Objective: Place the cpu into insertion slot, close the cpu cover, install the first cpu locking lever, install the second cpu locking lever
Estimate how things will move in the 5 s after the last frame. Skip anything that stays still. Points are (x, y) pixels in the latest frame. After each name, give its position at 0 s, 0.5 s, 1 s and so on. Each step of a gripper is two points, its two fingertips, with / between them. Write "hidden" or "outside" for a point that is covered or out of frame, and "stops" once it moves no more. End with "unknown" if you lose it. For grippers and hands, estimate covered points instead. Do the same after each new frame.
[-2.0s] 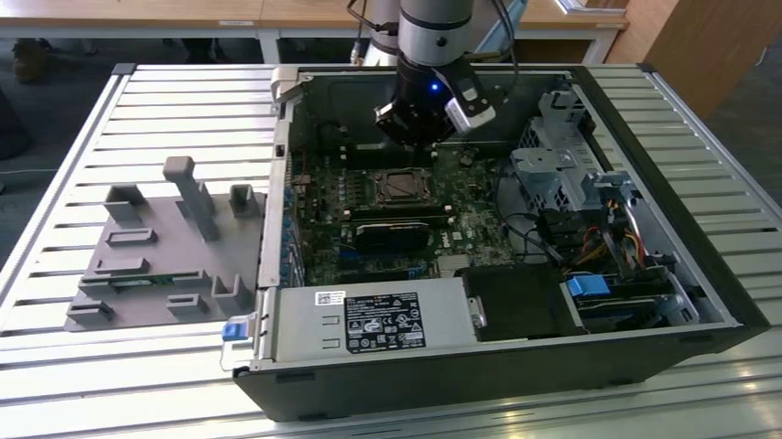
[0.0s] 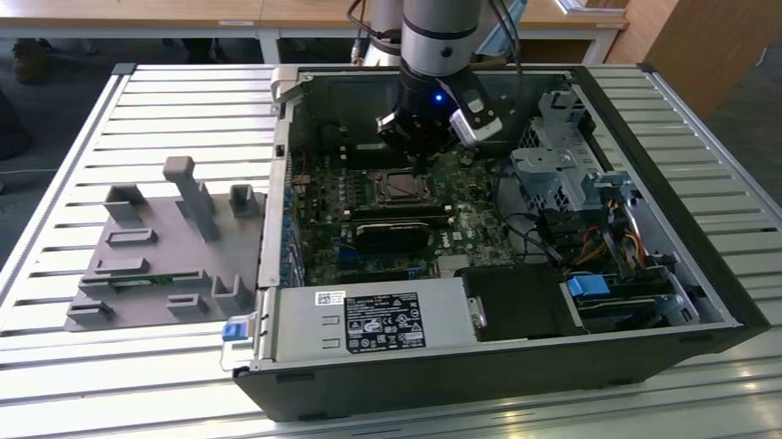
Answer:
gripper: (418, 178)/(416, 178) (419, 182)/(417, 182) (419, 186)/(418, 186) (417, 186)/(416, 186) (418, 190)/(417, 190) (418, 193)/(417, 193) (415, 195)/(414, 195) (407, 197)/(405, 197) (398, 198)/(397, 198) stops

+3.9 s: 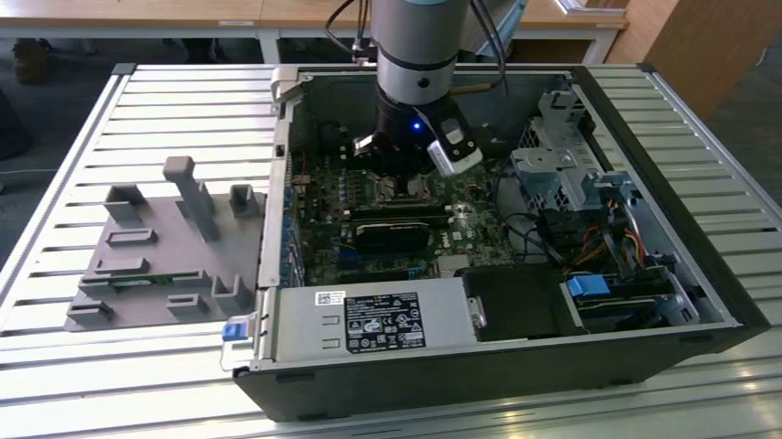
gripper: (399, 198)/(398, 198) (396, 201)/(394, 201) (395, 201)/(393, 201) (393, 203)/(392, 203) (389, 204)/(388, 204) (387, 207)/(386, 208) (386, 210)/(385, 210) (384, 210)/(383, 210) (380, 210)/(379, 210) stops

